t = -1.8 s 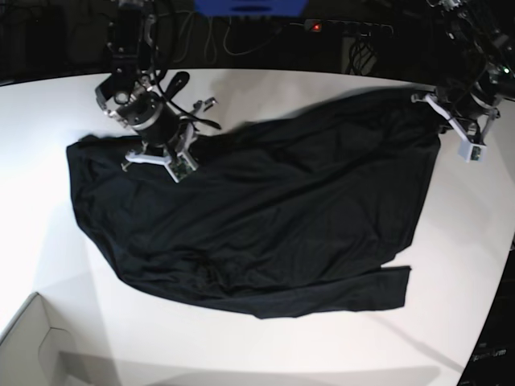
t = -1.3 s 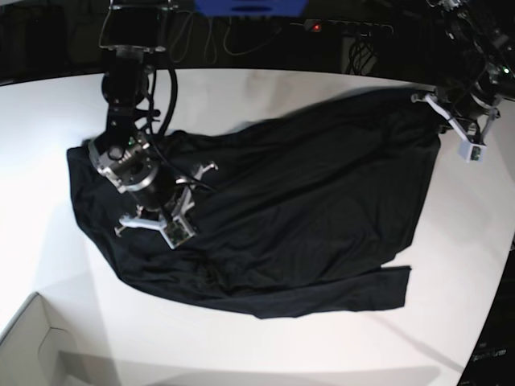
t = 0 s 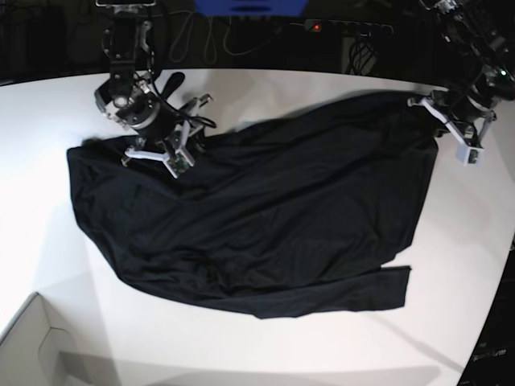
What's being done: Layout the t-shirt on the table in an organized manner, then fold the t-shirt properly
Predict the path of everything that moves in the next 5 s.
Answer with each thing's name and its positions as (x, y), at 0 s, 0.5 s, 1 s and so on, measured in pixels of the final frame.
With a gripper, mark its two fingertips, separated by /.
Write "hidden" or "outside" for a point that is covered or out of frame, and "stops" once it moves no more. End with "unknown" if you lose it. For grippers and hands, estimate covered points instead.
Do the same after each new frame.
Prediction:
black long-sleeved t-shirt: (264, 205) (263, 203) (259, 197) (257, 190) (258, 184) (259, 181) (256, 188) (251, 198) (249, 201) stops
robot's left gripper: (428, 130)/(425, 129) (430, 130)/(427, 129) (442, 130)/(439, 130) (442, 121)/(440, 121) (446, 112)/(444, 112) (457, 122)/(455, 122) (457, 151)/(454, 151) (442, 186)/(440, 187) (435, 193)/(428, 195) (458, 187)/(426, 193) (424, 188)/(393, 193)
robot's right gripper: (200, 148)/(181, 161) (183, 156)/(182, 157) (174, 127)/(173, 128) (178, 101)/(176, 102) (179, 93)/(177, 94) (195, 74)/(194, 75) (184, 115)/(183, 116) (184, 145)/(182, 146) (182, 149)/(181, 150) (166, 156)/(143, 171) (146, 125)/(120, 136)

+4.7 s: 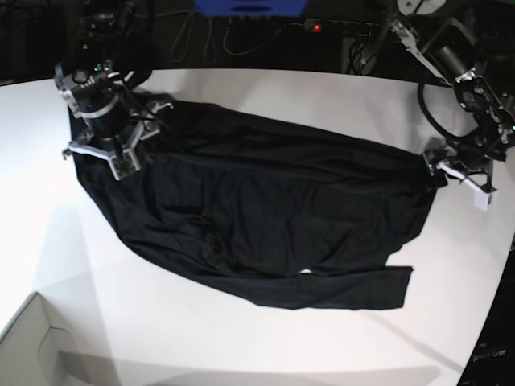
black long-sleeved t-shirt: (249, 201) (247, 201) (254, 198) (267, 194) (268, 193) (267, 192) (267, 193) (267, 194) (267, 194) (268, 191) (269, 187)
robot's left gripper: (447, 176)/(416, 183) (415, 193)/(384, 197) (401, 187)/(399, 187) (442, 175)/(441, 175) (443, 175)/(442, 176) (444, 177)/(442, 177) (445, 187)/(444, 188) (446, 186)/(444, 186) (464, 183)/(442, 189) (454, 180)/(433, 189) (437, 179)/(435, 180)
robot's right gripper: (146, 159)/(120, 170) (145, 120)/(119, 131) (134, 111)/(108, 120) (123, 108)/(97, 116) (129, 103)/(103, 112) (116, 115)/(115, 116) (122, 137)/(121, 138) (115, 145)/(96, 152) (135, 130)/(106, 140) (148, 123)/(119, 134) (154, 113)/(126, 124)

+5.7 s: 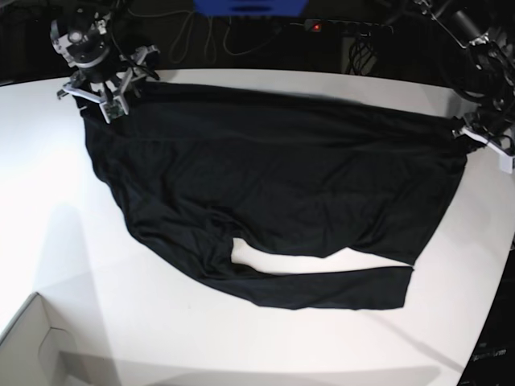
robot's left gripper: (462, 147)/(460, 148) (460, 140)/(457, 141) (498, 173)/(481, 179) (424, 255)/(403, 256) (422, 259)/(402, 262) (423, 251)/(402, 252) (429, 246)/(409, 248) (420, 247)/(419, 247) (424, 246)/(423, 246) (441, 278)/(440, 278) (447, 257)/(446, 258)
robot's right gripper: (135, 93)/(107, 105) (137, 107)/(108, 119) (133, 123)/(104, 134) (130, 155)/(100, 166) (128, 155)/(99, 165) (128, 153)/(98, 164) (128, 159)/(98, 169) (155, 218)/(128, 225) (155, 228)/(132, 235) (146, 229)/(145, 229) (129, 232)/(128, 232)

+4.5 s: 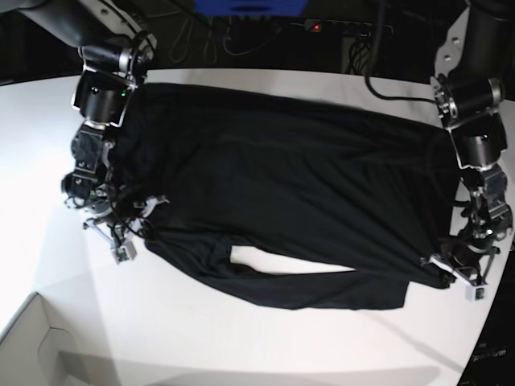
black long-sleeved t-shirt: (278, 188) (278, 182) (279, 176) (277, 169) (269, 161) (267, 157) stops
robot's left gripper: (441, 278)/(440, 278) (447, 257)/(446, 258) (450, 253)/(449, 253) (468, 211)/(467, 211) (469, 184)/(468, 184) (471, 173)/(470, 173) (468, 164)/(457, 164) (473, 157)/(450, 157) (497, 160)/(475, 165) (474, 206)/(451, 210) (434, 229)/(415, 241)
robot's right gripper: (146, 229)/(145, 229) (129, 232)/(128, 232) (123, 208)/(122, 208) (117, 169)/(116, 169) (119, 139)/(118, 139) (119, 125)/(118, 126) (146, 101)/(139, 106) (120, 127)/(100, 137) (139, 192)/(117, 199) (140, 185)/(118, 192) (134, 181)/(112, 187)

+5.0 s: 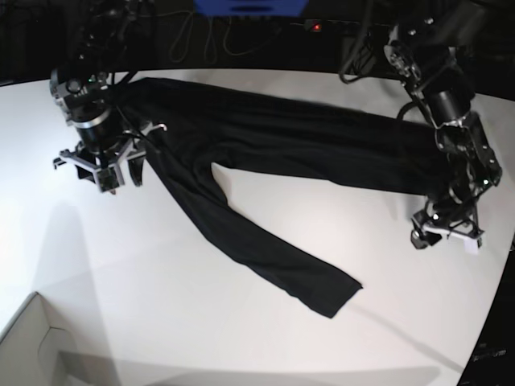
black long-sleeved t-shirt: (266, 156) (266, 156) (266, 156) (270, 156) (273, 156) (277, 153) (276, 148) (276, 149) (276, 149) (276, 151) (275, 147)
robot's left gripper: (434, 229)/(415, 241) (385, 262)/(363, 270) (347, 271)/(325, 277) (319, 267)/(310, 268) (353, 281)/(352, 281) (440, 262)/(439, 263) (463, 212)/(463, 212) stops
robot's right gripper: (134, 181)/(112, 187) (134, 180)/(112, 187) (135, 180)/(113, 187) (147, 183)/(125, 190) (157, 175)/(135, 183) (162, 176)/(141, 184) (165, 165)/(144, 174) (192, 190)/(173, 198) (197, 180)/(179, 188) (171, 184)/(170, 185) (151, 170)/(150, 171)

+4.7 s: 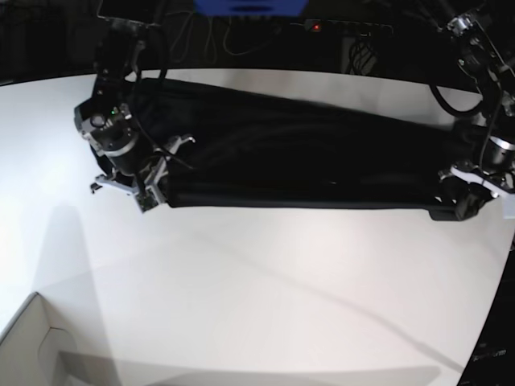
black long-sleeved t-shirt: (276, 152) (274, 144) stops
robot's left gripper: (460, 214)/(459, 214) (459, 203)/(458, 203) (452, 181)/(452, 181) (454, 158)/(454, 158) (465, 148)/(452, 153) (454, 186)/(441, 192) (442, 183)/(432, 188) (447, 197)/(447, 197) (471, 179)/(471, 179) (476, 176)/(468, 180) (485, 173)/(470, 179)
robot's right gripper: (162, 194)/(161, 195) (156, 145)/(154, 146) (161, 124)/(160, 125) (162, 123)/(161, 123) (162, 125)/(160, 126) stops

